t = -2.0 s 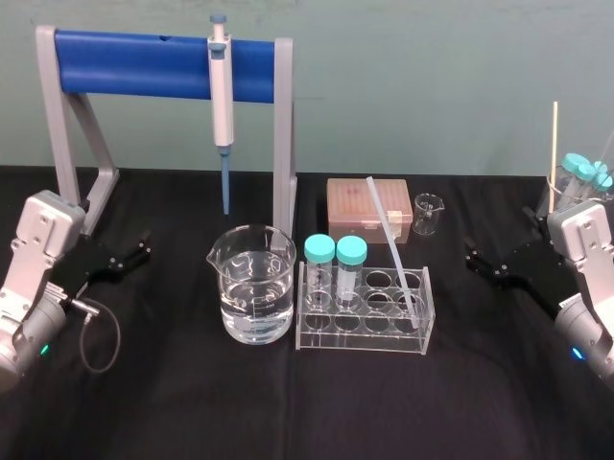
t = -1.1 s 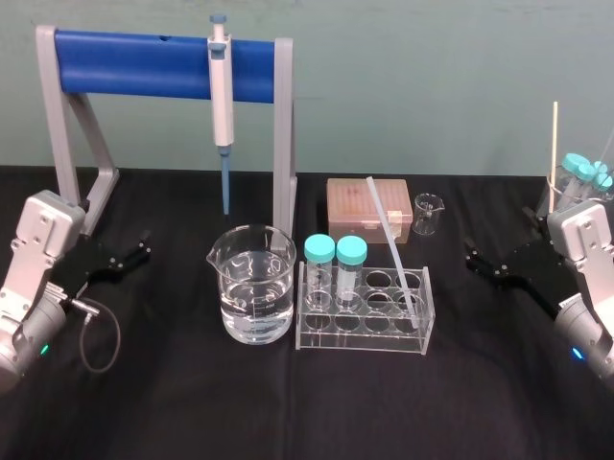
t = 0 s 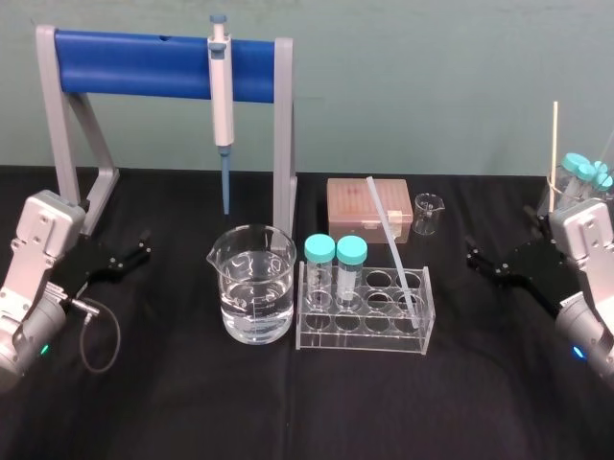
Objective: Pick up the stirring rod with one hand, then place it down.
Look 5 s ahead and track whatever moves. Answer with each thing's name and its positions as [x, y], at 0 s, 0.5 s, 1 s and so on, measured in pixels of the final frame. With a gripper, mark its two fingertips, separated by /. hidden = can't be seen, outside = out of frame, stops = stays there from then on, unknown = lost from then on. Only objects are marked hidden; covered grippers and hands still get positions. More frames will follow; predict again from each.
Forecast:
translucent white stirring rod: [393, 254] [393, 254] [393, 254] [393, 254] [393, 254] [393, 254] [393, 254] [393, 254] [395, 253] [399, 252] [402, 238]
robot's right gripper: [465, 237]/[519, 211] [466, 221]/[516, 202] [431, 221]/[475, 195] [394, 221]/[434, 190] [363, 216]/[403, 186] [354, 212]/[395, 185] [354, 214]/[395, 188] [354, 213]/[393, 189] [363, 207]/[384, 194] [375, 203]/[379, 200] [378, 191]/[382, 189]

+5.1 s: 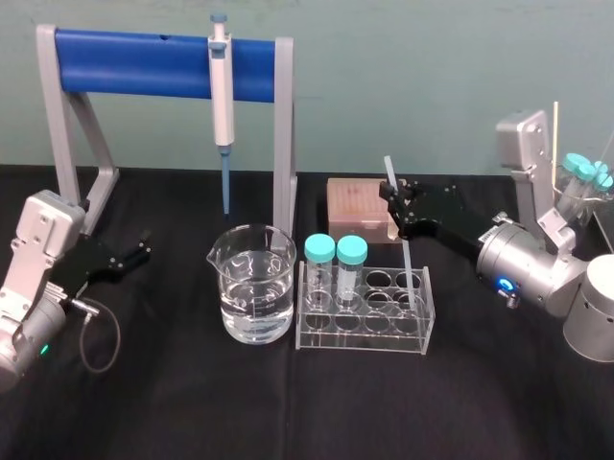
translucent white stirring rod: [403, 235] [403, 213] [429, 153] [444, 152] [448, 156] [446, 159] [444, 160] [442, 162] [440, 161] [437, 167] [427, 189]
robot's right gripper: [378, 185]/[383, 183] [383, 162]/[388, 160] [414, 100]/[419, 98] [433, 94]/[438, 92] [434, 101]/[439, 99] [431, 104]/[437, 102] [429, 107]/[434, 104] [426, 108]/[432, 105] [425, 106]/[430, 104] [424, 107]/[429, 105] [407, 142]/[412, 139]

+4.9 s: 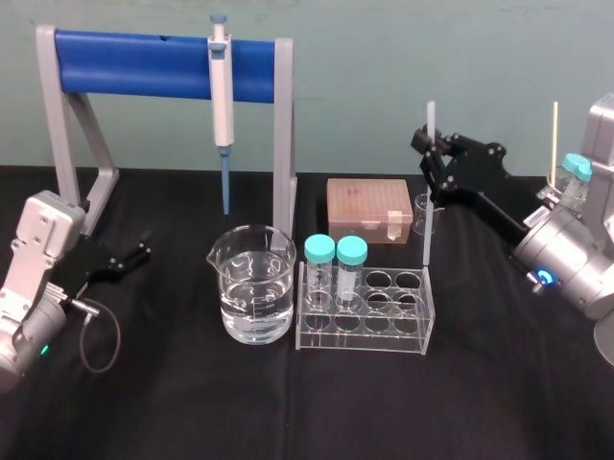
translucent white stirring rod: [430, 185] [417, 204] [411, 212] [406, 222] [404, 234] [404, 243] [401, 248] [396, 251] stops
robot's right gripper: [413, 132]/[418, 129] [402, 154]/[407, 151] [397, 159]/[402, 156] [389, 175]/[393, 173] [387, 185]/[392, 182] [386, 197]/[390, 194] [385, 198]/[390, 195] [373, 200]/[396, 188] [364, 205]/[405, 184] [401, 172]/[450, 153] [446, 200]/[499, 188]

